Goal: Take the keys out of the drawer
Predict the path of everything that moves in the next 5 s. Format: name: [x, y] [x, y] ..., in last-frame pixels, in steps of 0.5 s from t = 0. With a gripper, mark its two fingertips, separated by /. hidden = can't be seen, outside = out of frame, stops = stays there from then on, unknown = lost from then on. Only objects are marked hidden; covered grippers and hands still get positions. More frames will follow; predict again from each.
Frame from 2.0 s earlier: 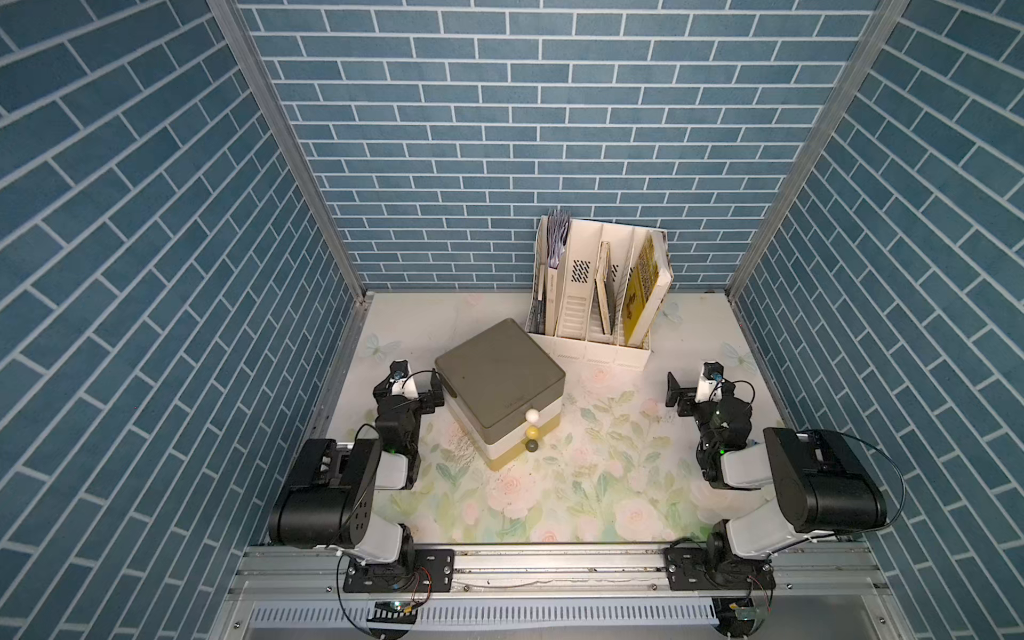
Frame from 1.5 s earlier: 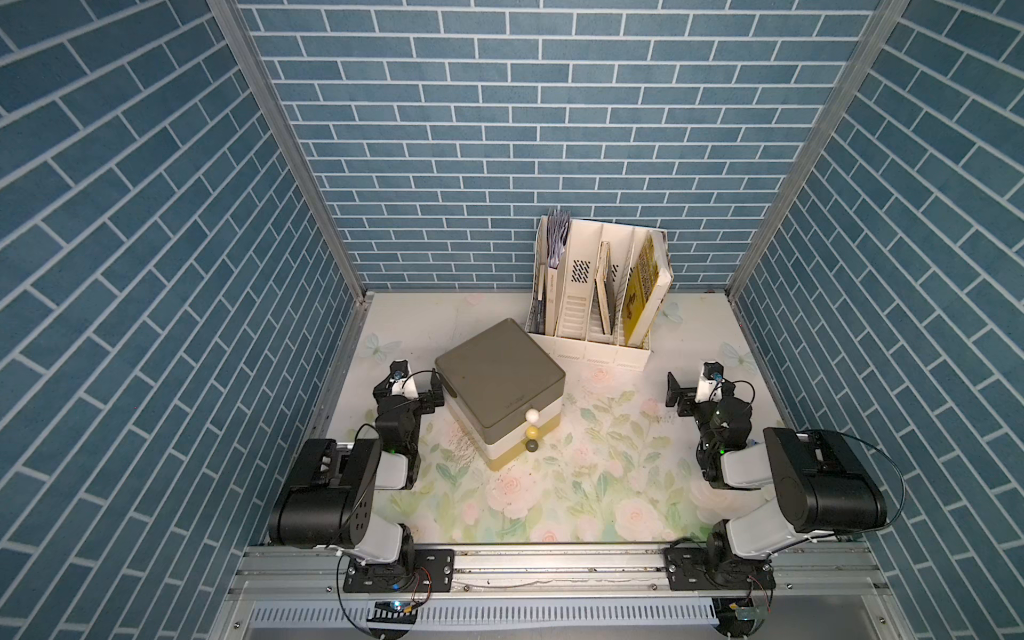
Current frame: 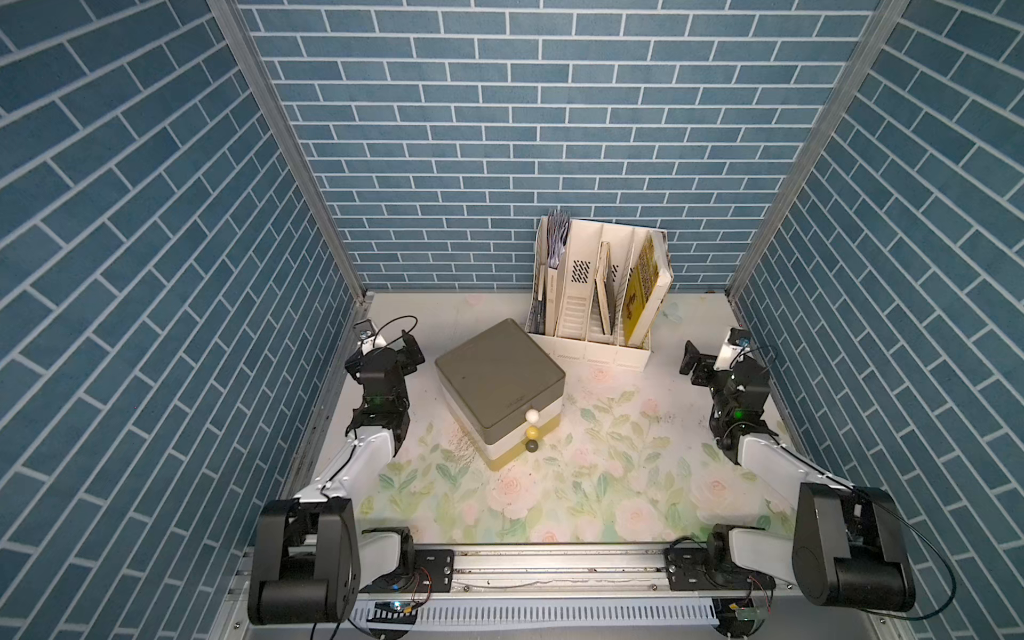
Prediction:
robot's left gripper: [362, 349]/[403, 333] [361, 333]/[400, 310] [408, 348]/[446, 332] [426, 364]/[464, 352] [434, 371]/[471, 360] [437, 370]/[474, 360] [438, 377]/[474, 367] [444, 382]/[479, 372] stops
robot's right gripper: [689, 342]/[728, 347] [664, 326]/[695, 333] [619, 339]/[645, 344] [581, 360]/[605, 363] [554, 371]/[579, 375] [550, 362]/[575, 365] [538, 386]/[564, 388] [533, 404]/[559, 408] [530, 398]/[555, 404] [529, 395]/[556, 402] [530, 402]/[558, 412]

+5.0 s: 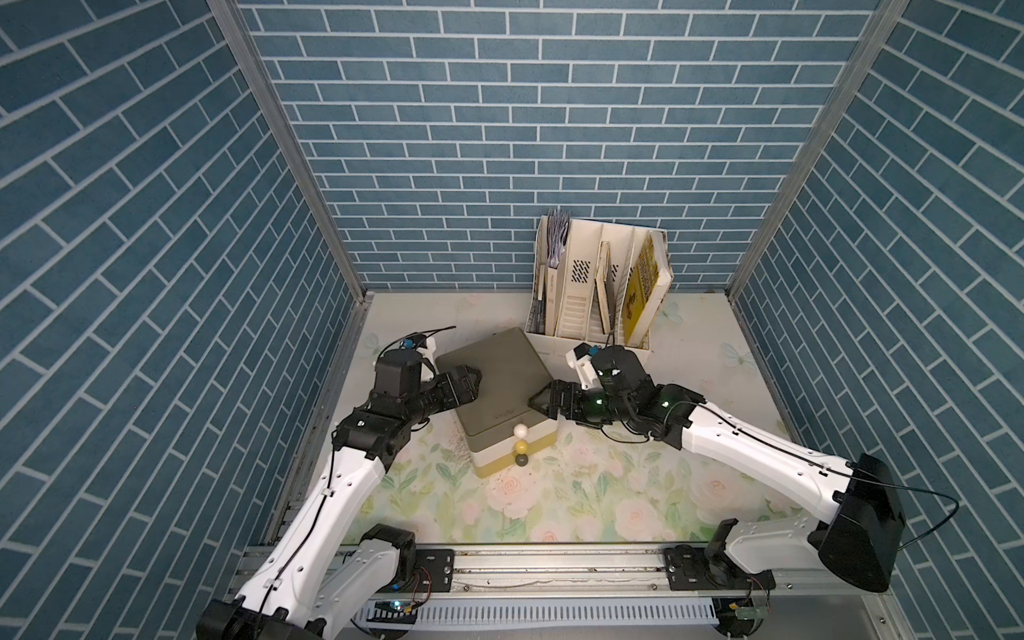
grey drawer with white knob: [502, 392] [502, 392] [502, 392] [505, 384] [509, 375] stops
robot's left gripper: [446, 386]/[482, 375] [446, 386]/[482, 375] [446, 386]/[482, 375] [451, 386]/[487, 376] [457, 388]/[491, 378] [458, 389]/[493, 379] [448, 362]/[485, 355] [490, 358]/[522, 356] stops
robot's right gripper: [530, 402]/[558, 412] [526, 406]/[554, 418] [521, 408]/[547, 421] [533, 393]/[555, 406] [542, 370]/[563, 384] [546, 360]/[568, 371] [569, 355]/[587, 362] [560, 393]/[570, 397] [549, 393]/[557, 398] [541, 393]/[547, 396] [543, 393]/[547, 395]

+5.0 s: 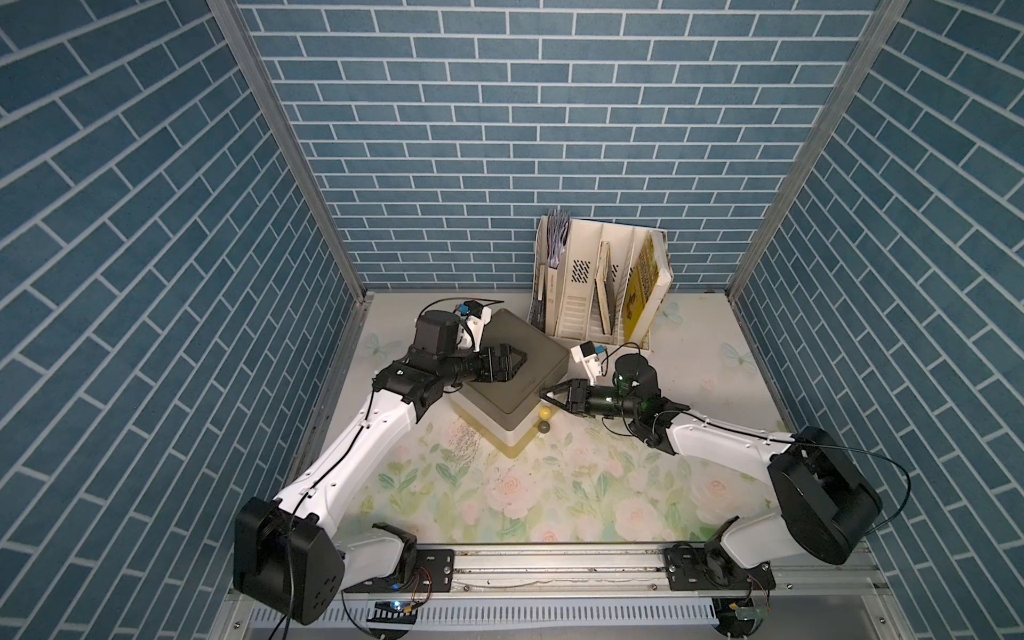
grey drawer with white knob: [510, 373] [530, 384] [551, 400] [563, 409] [568, 412] stops
key with black tag: hidden hidden [543, 406] [554, 414] [558, 418] stops
robot's right gripper: [543, 393]/[547, 395] [563, 402]/[567, 405] [588, 418]/[592, 420] [599, 426]/[603, 428] [604, 433]/[608, 435] [605, 434]/[609, 436] [607, 436]/[614, 441] [617, 404]/[629, 408] [565, 382]/[582, 381] [561, 409]/[575, 405] [560, 414]/[572, 409]

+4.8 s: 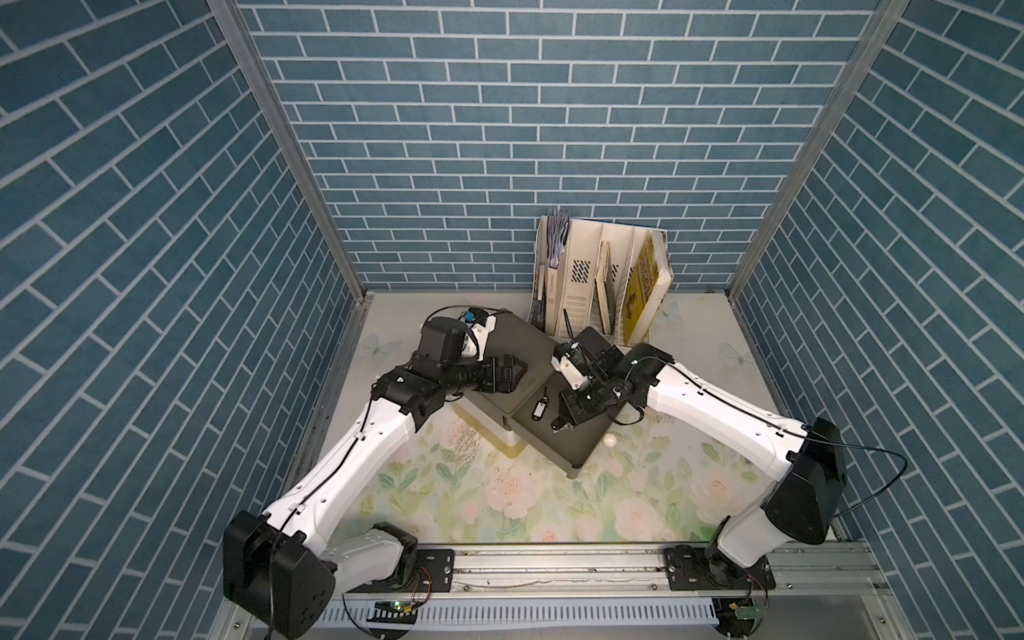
robot's left gripper: [492, 364]/[527, 368] [492, 364]/[527, 368] [492, 364]/[527, 368] [492, 364]/[527, 368] [492, 364]/[527, 368] [492, 364]/[527, 368] [493, 363]/[528, 367] [511, 345]/[545, 355] [514, 350]/[549, 361] [510, 350]/[546, 360] [505, 354]/[542, 364]
robot's right gripper: [560, 414]/[572, 409] [559, 416]/[571, 411] [560, 418]/[570, 413] [567, 418]/[570, 416] [569, 412]/[569, 412] [569, 404]/[569, 404] [581, 376]/[581, 376] [626, 335]/[626, 335] [578, 375]/[589, 373] [569, 413]/[591, 407] [569, 419]/[590, 412]

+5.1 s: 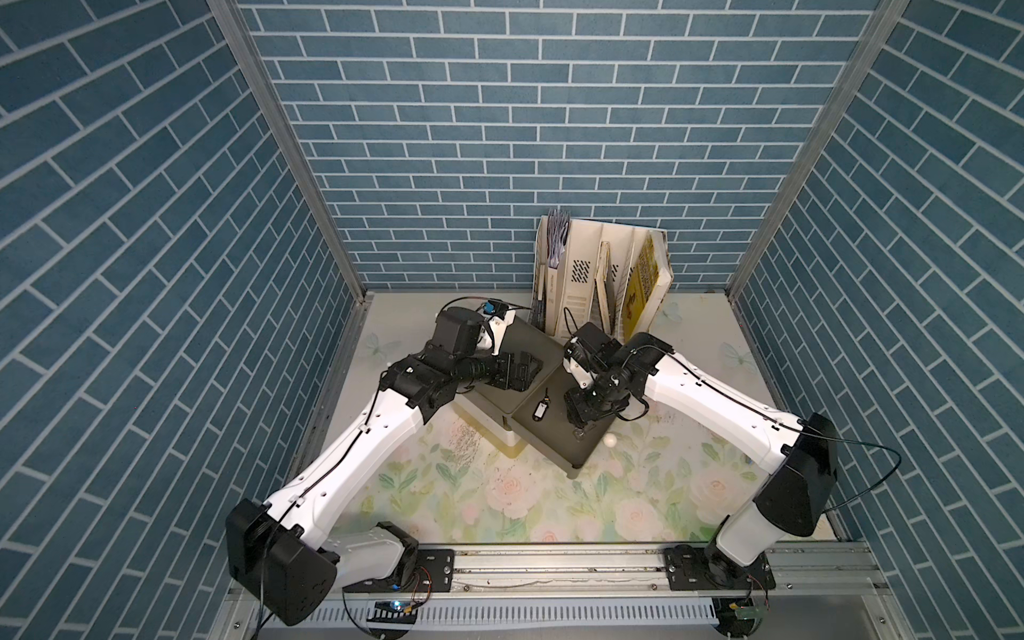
key with black tag: [579, 419] [579, 419] [581, 421] [581, 417] [579, 404] [598, 360] [645, 359] [663, 379] [660, 398] [650, 407] [650, 405]
robot's left gripper: [505, 355]/[542, 365] [504, 357]/[540, 367] [502, 358]/[539, 368] [501, 357]/[538, 367] [503, 357]/[540, 368] [511, 344]/[545, 360] [534, 346]/[567, 365] [553, 355]/[587, 377] stops
robot's right gripper: [568, 419]/[590, 413] [566, 421]/[588, 415] [574, 417]/[581, 415] [576, 407]/[576, 407] [572, 390]/[572, 390] [598, 340]/[598, 340] [659, 334]/[659, 334] [669, 362]/[669, 362] [664, 390]/[664, 390] [654, 393]/[654, 393] [656, 396]/[656, 396]

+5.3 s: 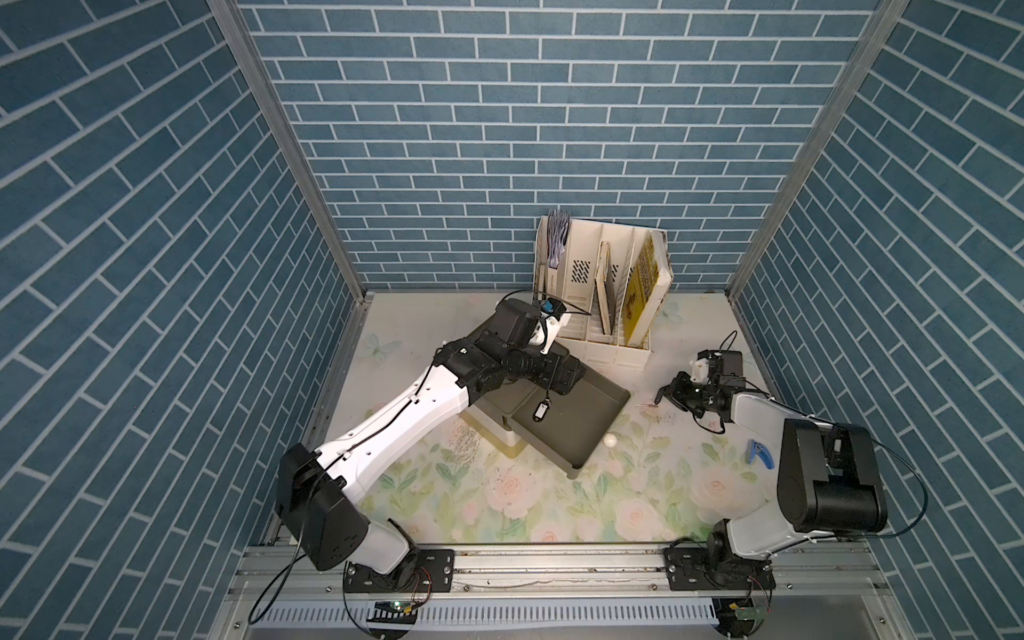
key with white-labelled tag: [541, 408] [541, 408] [541, 408] [541, 408] [541, 408] [541, 408] [541, 408] [550, 411] [562, 414] stops
robot's left gripper: [548, 353]/[585, 372] [536, 355]/[573, 373] [529, 355]/[566, 372] [521, 350]/[558, 366] [512, 349]/[550, 364] [499, 350]/[538, 361] [485, 354]/[525, 363] stops
robot's right gripper: [663, 388]/[663, 388] [666, 391]/[666, 391] [665, 391]/[672, 397] [676, 361]/[684, 367] [592, 353]/[595, 353] [545, 399]/[545, 399] [533, 405]/[533, 405] [541, 408]/[541, 408] [560, 409]/[560, 409] [558, 388]/[574, 388] [562, 401]/[579, 400]

